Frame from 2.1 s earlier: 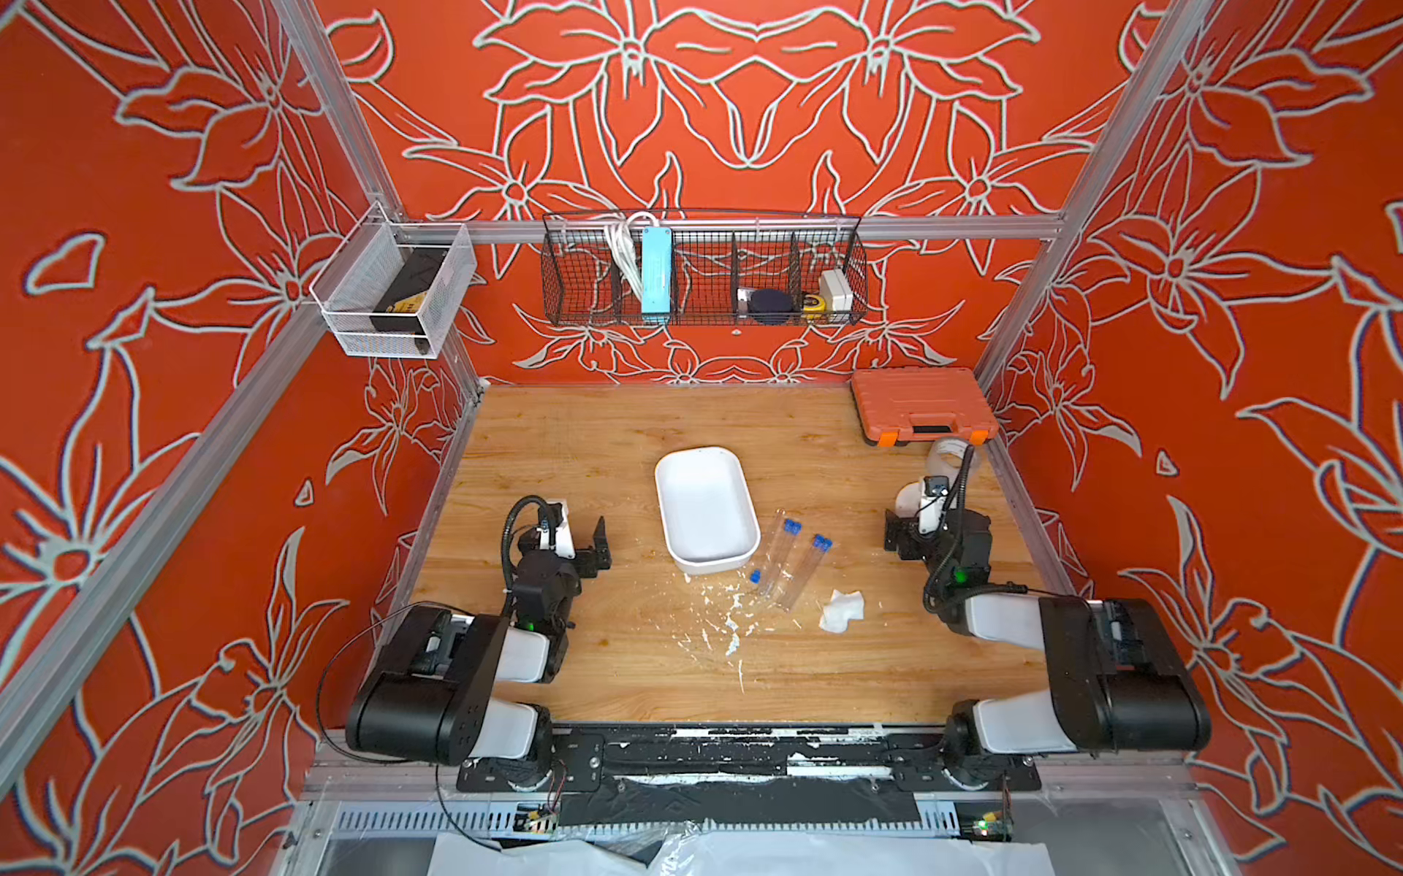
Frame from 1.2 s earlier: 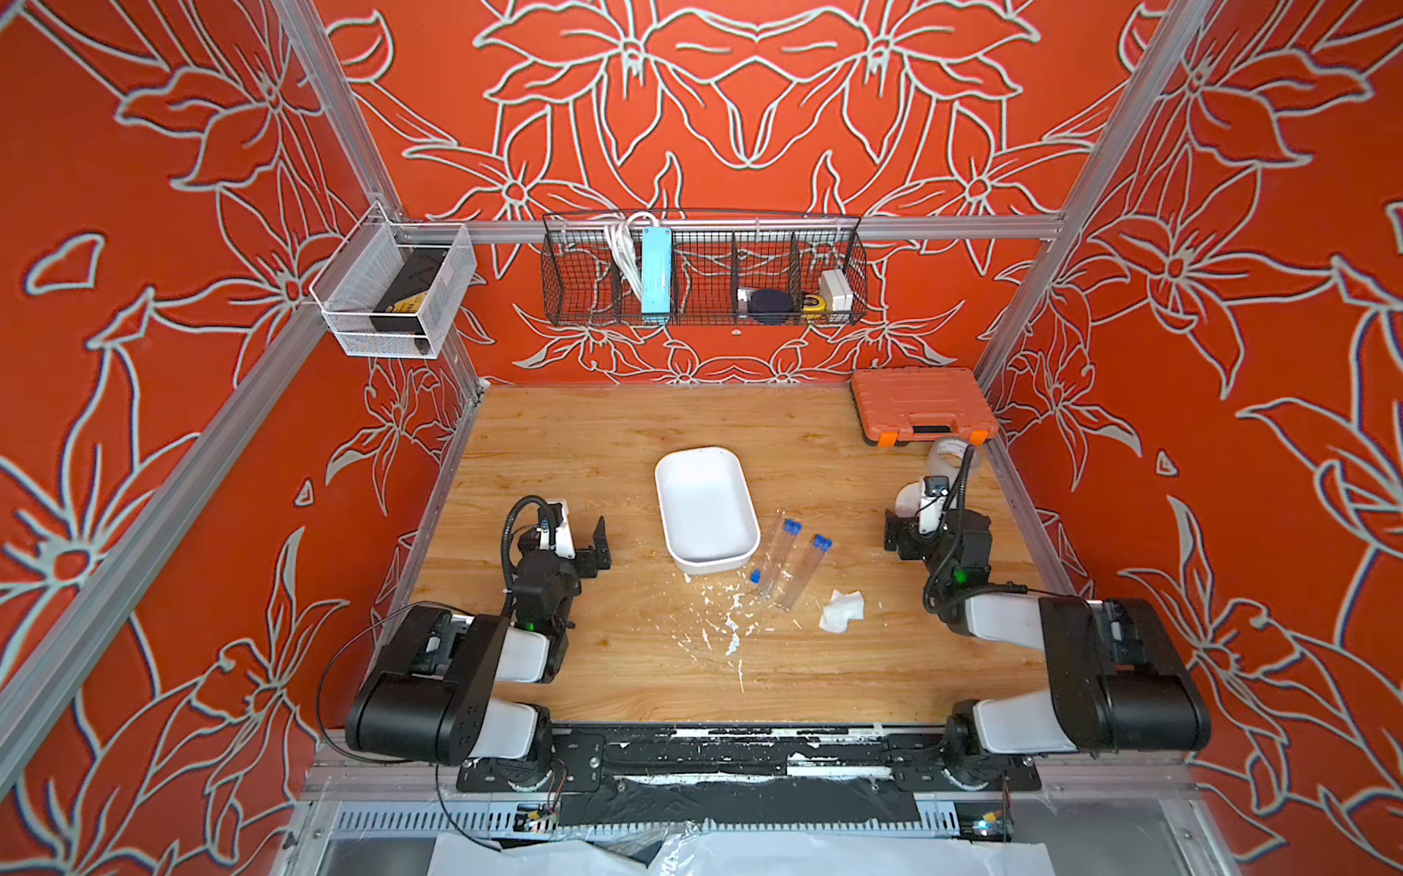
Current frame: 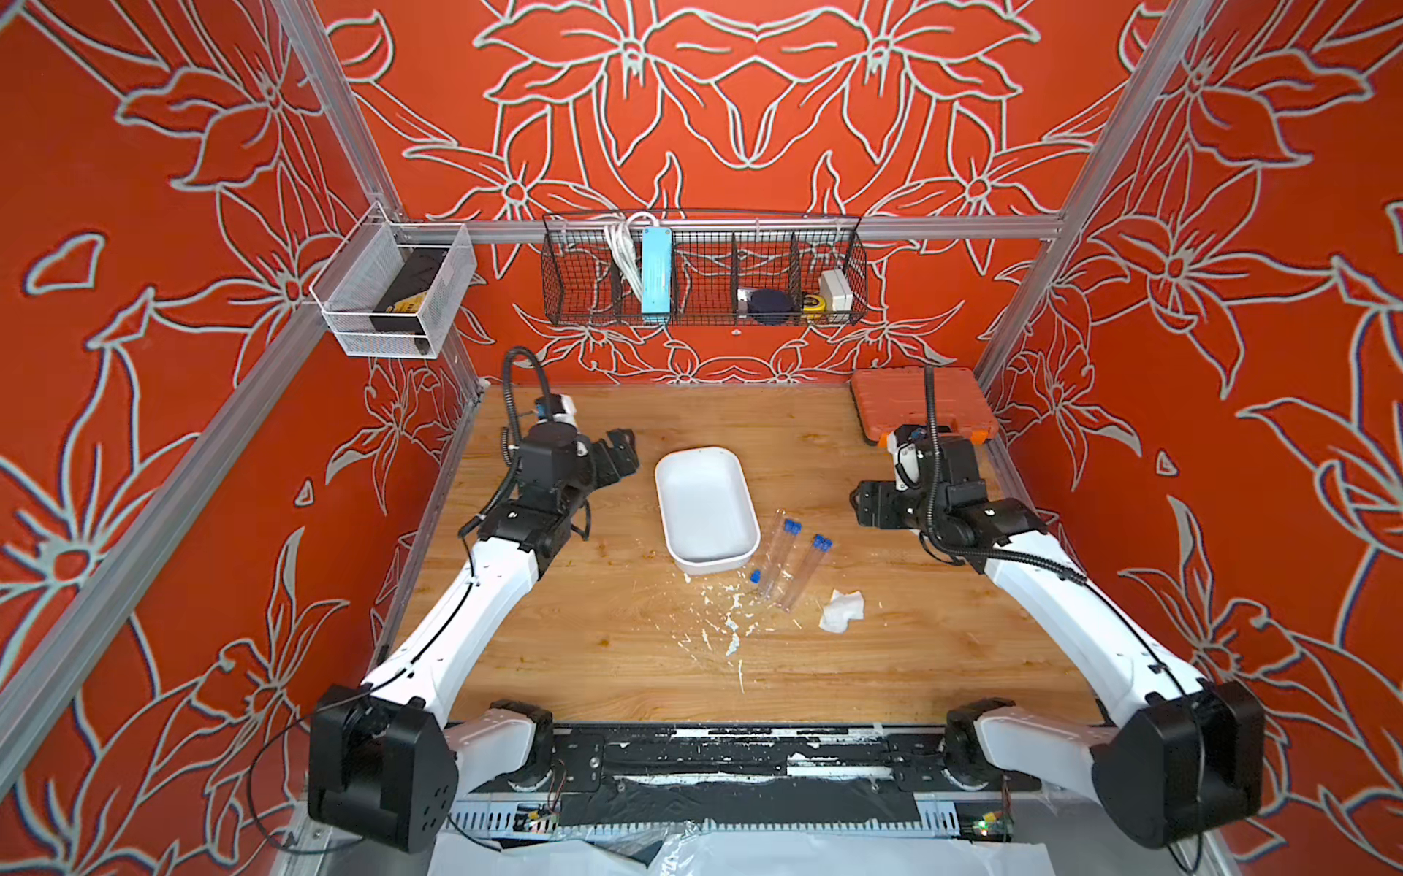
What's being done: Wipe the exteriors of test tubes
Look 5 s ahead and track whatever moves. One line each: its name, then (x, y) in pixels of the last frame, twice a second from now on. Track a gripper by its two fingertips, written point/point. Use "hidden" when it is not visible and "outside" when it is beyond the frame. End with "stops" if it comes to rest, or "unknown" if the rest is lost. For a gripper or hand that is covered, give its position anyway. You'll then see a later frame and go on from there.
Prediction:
white plastic tray: (706, 508) (706, 508) (706, 508) (706, 508) (697, 508) (674, 508) (651, 508) stops
left gripper: (629, 431)/(638, 460) (689, 514)/(695, 544) (692, 533)/(697, 565) (681, 537)/(685, 571) (676, 540)/(680, 575) (679, 543)/(682, 578) (681, 547)/(684, 582) (759, 549)/(752, 583) (781, 556)/(770, 583) (775, 562)/(764, 584) (760, 573)/(749, 595)
right gripper: (855, 512)/(859, 486) (776, 538)/(783, 514) (747, 533)/(749, 507) (729, 521)/(727, 493) (735, 507)/(733, 479) (725, 515)/(722, 489) (714, 524)/(712, 499) (804, 543)/(805, 517) (838, 565)/(841, 539) (841, 583)/(845, 557) (844, 597)/(848, 571)

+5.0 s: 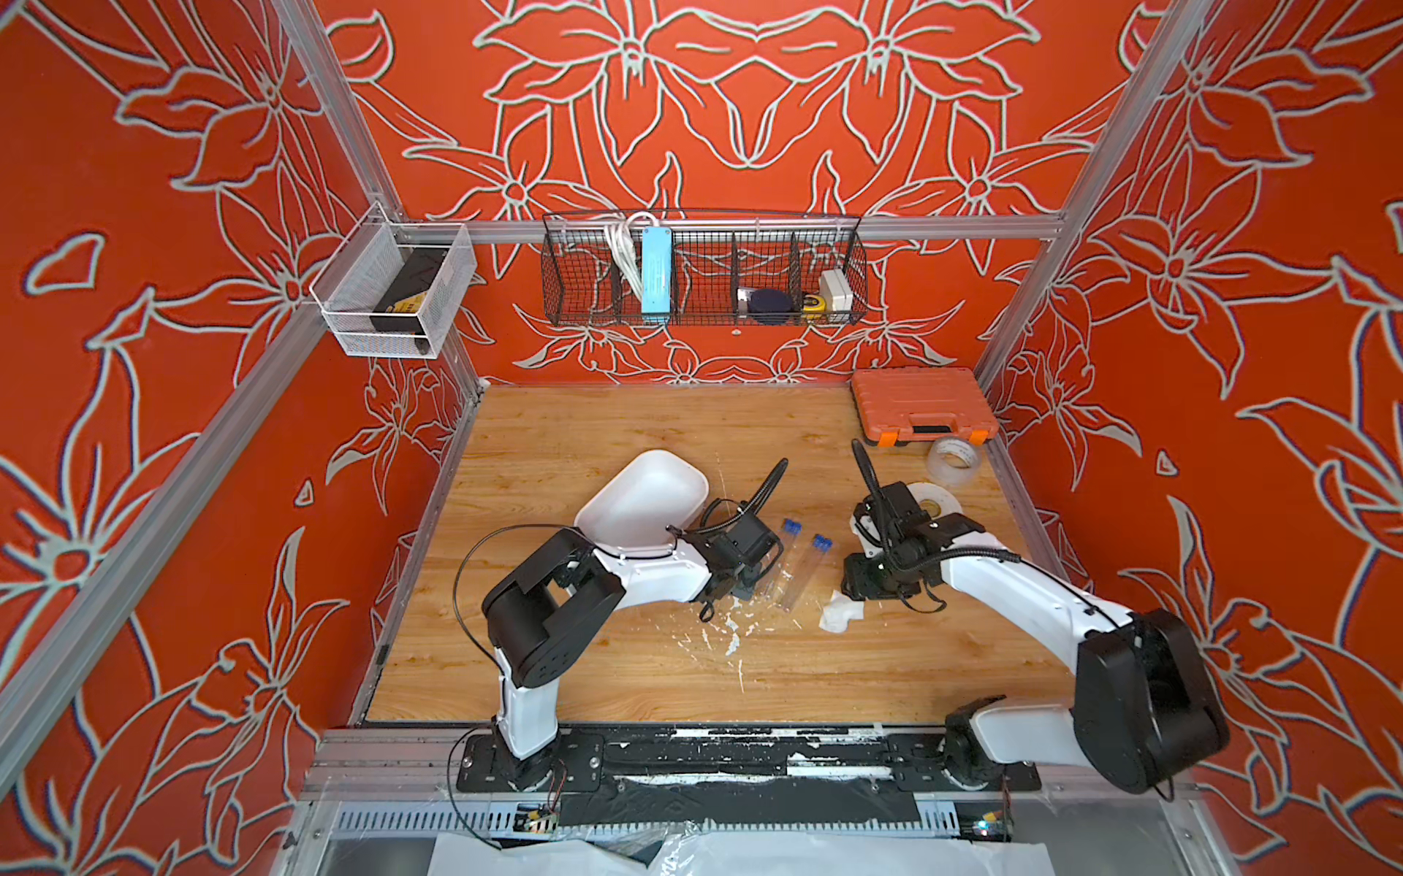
blue-capped test tube: hidden hidden hidden hidden (738, 598) (735, 601) (744, 602) (770, 600) (778, 600) (780, 602) (799, 694)
white wipe: (842, 611) (842, 611) (842, 611) (841, 612) (836, 613) (831, 610) (824, 606) (794, 596) stops
left gripper: (758, 574)/(748, 596) (750, 587)/(740, 606) (744, 601)/(735, 621) (739, 616)/(729, 635) (731, 631)/(724, 649) (728, 633)/(722, 651) (738, 633)/(734, 649) (764, 626)/(768, 635) stops
right gripper: (844, 598)/(848, 572) (843, 617)/(836, 589) (842, 621)/(832, 595) (841, 620)/(833, 596) (835, 625)/(826, 603) (828, 620)/(819, 601) (821, 618)/(817, 601) (785, 605)/(790, 596) (774, 609)/(779, 600) (781, 609)/(785, 600) (787, 608)/(792, 599)

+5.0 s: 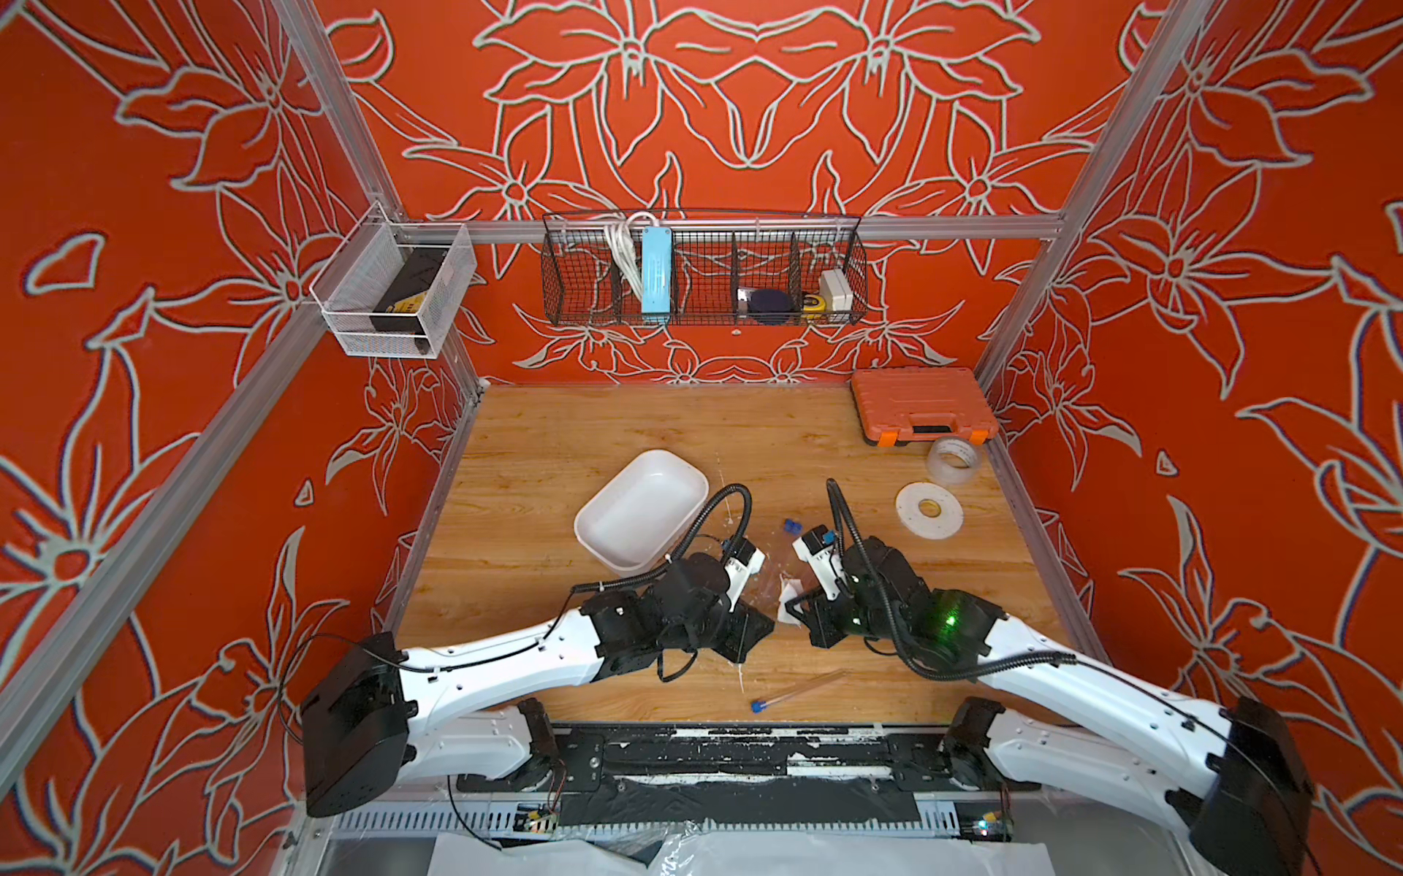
blue-capped test tube: (798, 690) (824, 736) hidden hidden hidden hidden hidden hidden hidden hidden (743, 639)
white wipe: (791, 600) (826, 586) (843, 581) (844, 583) (843, 586) (841, 588) (840, 589) (839, 590) (838, 591) (837, 591) (804, 617)
left gripper: (769, 620)/(774, 629) (791, 707)/(792, 725) (822, 774)/(813, 799) (831, 769)/(822, 794) (803, 727)/(793, 750) (770, 686)/(759, 709) (743, 666)/(732, 690) (752, 675)/(741, 699) (761, 685)/(750, 707) (769, 694)/(758, 716) (746, 687)/(738, 707)
right gripper: (785, 609)/(789, 600) (820, 593)/(824, 584) (837, 588)/(842, 579) (839, 590)/(843, 581) (837, 592)/(841, 583) (835, 594)/(839, 585) (833, 596)/(837, 587) (832, 596)/(837, 588) (832, 597)/(836, 588) (831, 598)/(835, 589) (796, 623)/(800, 615)

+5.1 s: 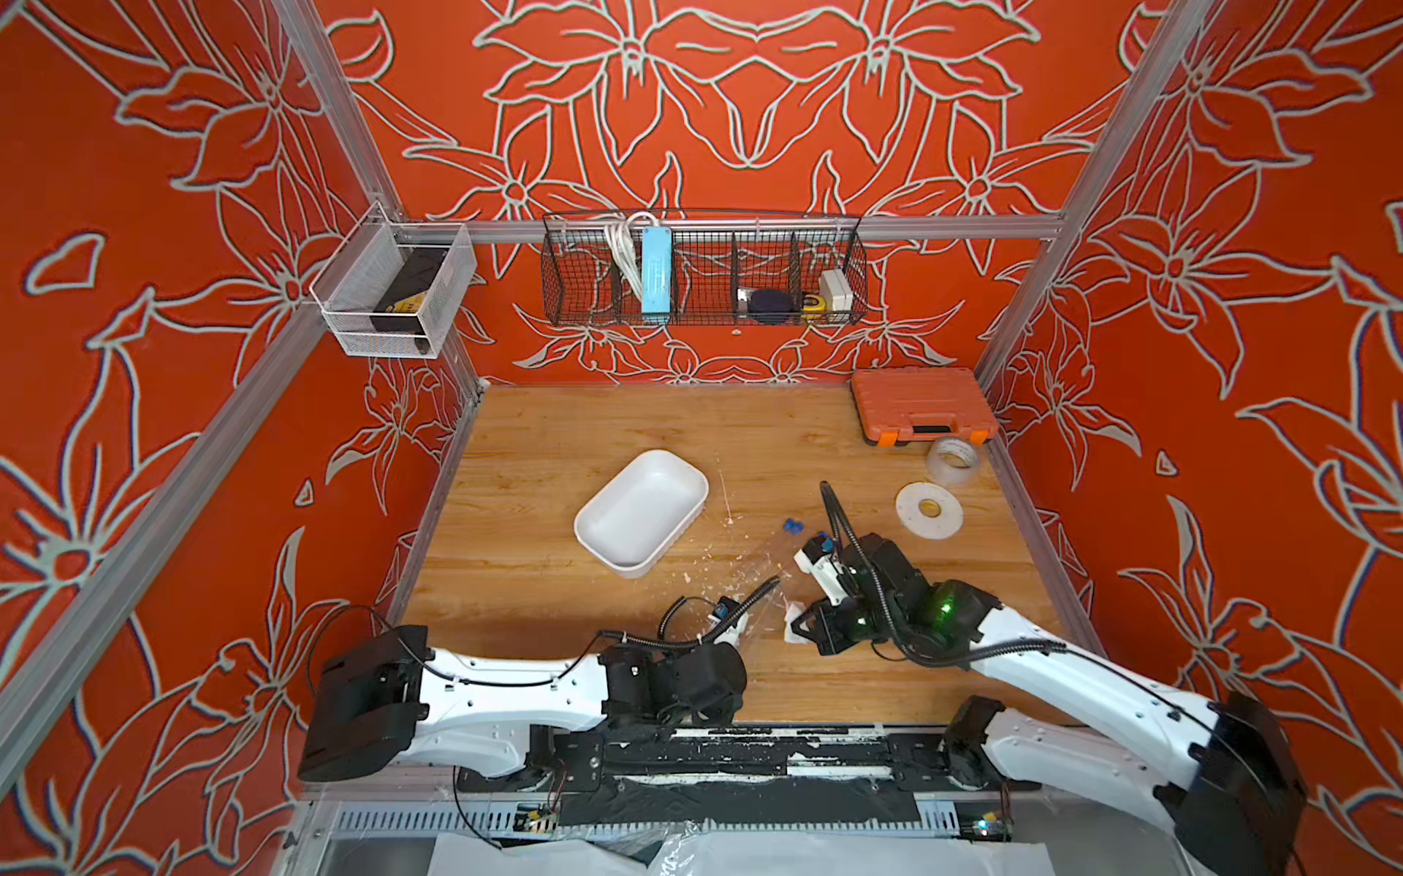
blue-capped test tube: (743, 639) (741, 636) (745, 626) (754, 614) (763, 609) stops
white wipe: (798, 622) (780, 624) (763, 630) (767, 614) (778, 583) (769, 613) (766, 611) (762, 606) (768, 596) (781, 581) (791, 564)
left gripper: (741, 685)/(734, 705) (739, 678)/(734, 696) (740, 656)/(743, 666) (746, 650)/(751, 659) (752, 650)/(758, 659) stops
right gripper: (789, 629)/(794, 620) (772, 632)/(776, 623) (755, 641)/(758, 632) (763, 623)/(767, 614) (772, 593)/(776, 585) (761, 626)/(765, 618) (757, 624)/(761, 615) (752, 618)/(756, 609) (758, 606)/(762, 597) (772, 591)/(776, 582) (781, 573)/(786, 564)

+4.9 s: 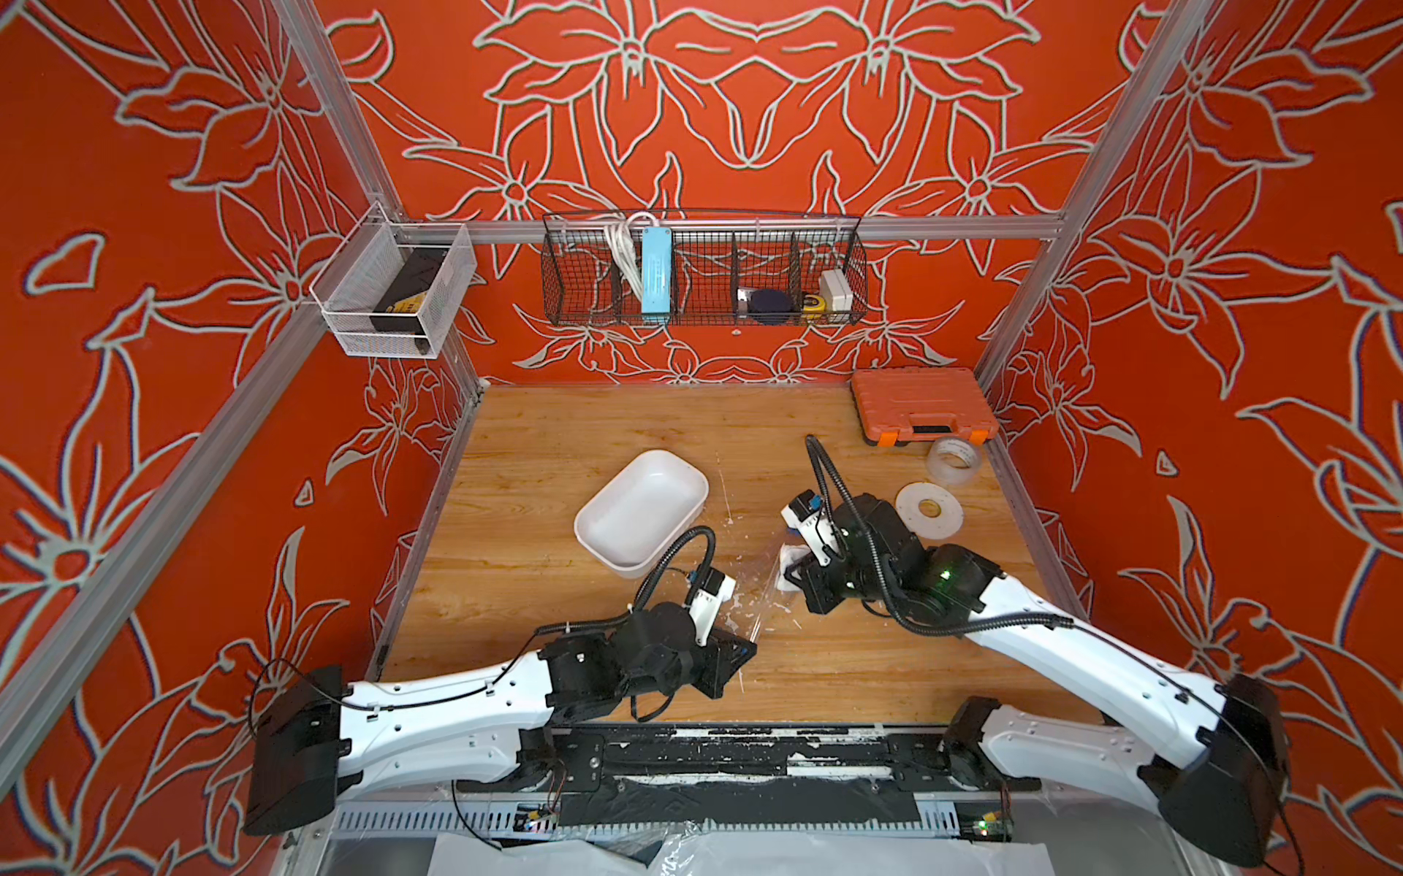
white wipe: (791, 569) (784, 573) (772, 591) (770, 597) (777, 583) (774, 588) (774, 586) (772, 583) (765, 601) stops
right gripper: (783, 578)/(787, 569) (773, 582)/(778, 574) (763, 602)/(767, 593) (761, 607)/(765, 598) (766, 593)/(770, 584) (763, 599)/(767, 590) (763, 596)/(767, 587) (761, 592)/(766, 584) (756, 612)/(760, 603) stops

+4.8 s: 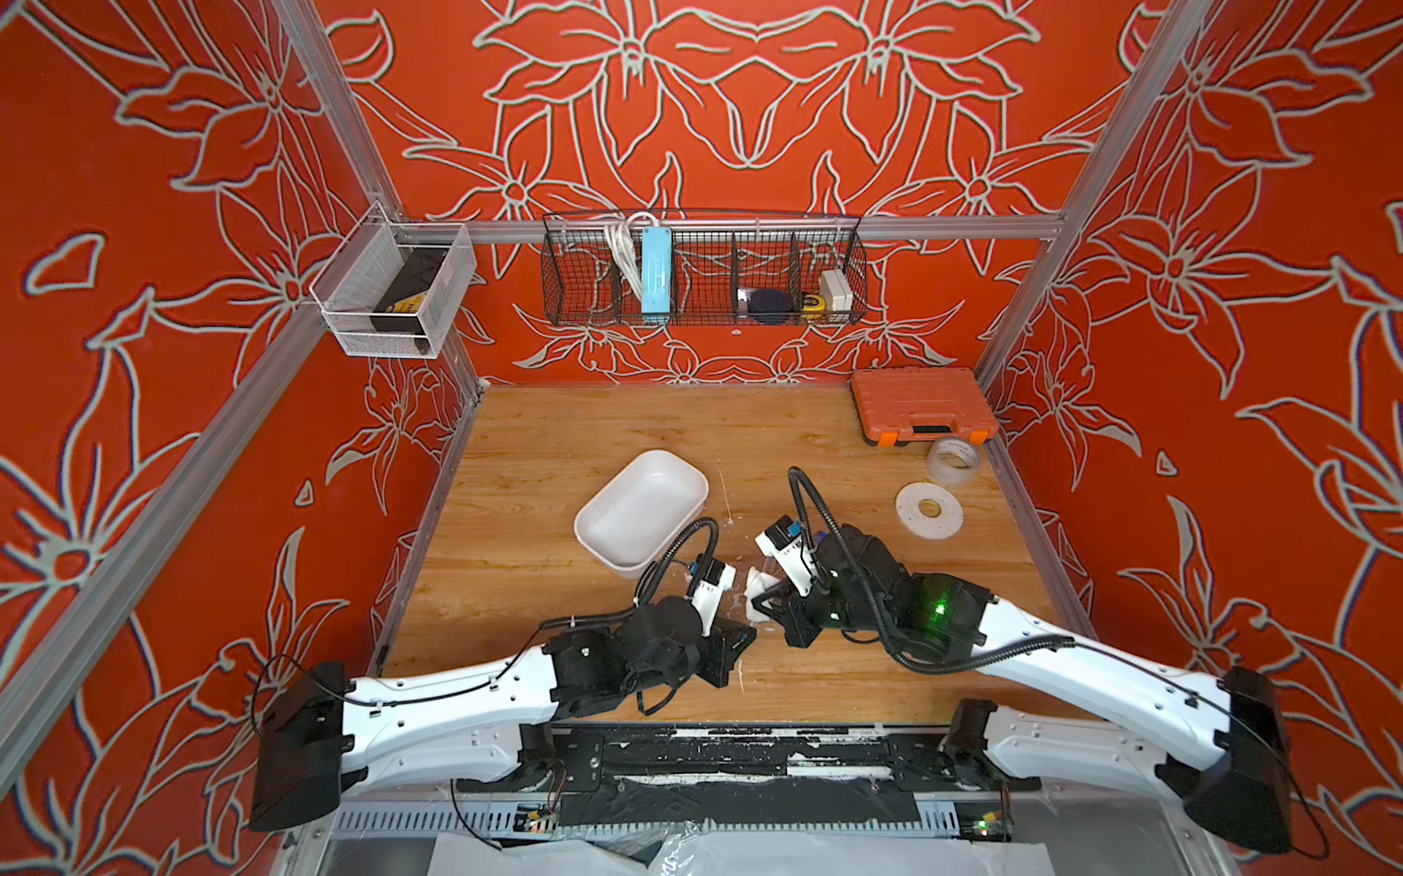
white wipe: (763, 596) (767, 593) (776, 599) (780, 601) (789, 580) (796, 563) (791, 576) (784, 592) stops
right gripper: (752, 607)/(756, 598) (756, 604)/(761, 596) (767, 612)/(771, 603) (773, 613)/(777, 604) (781, 591)/(785, 582) (787, 574)/(791, 565) (782, 587)/(787, 578) stops

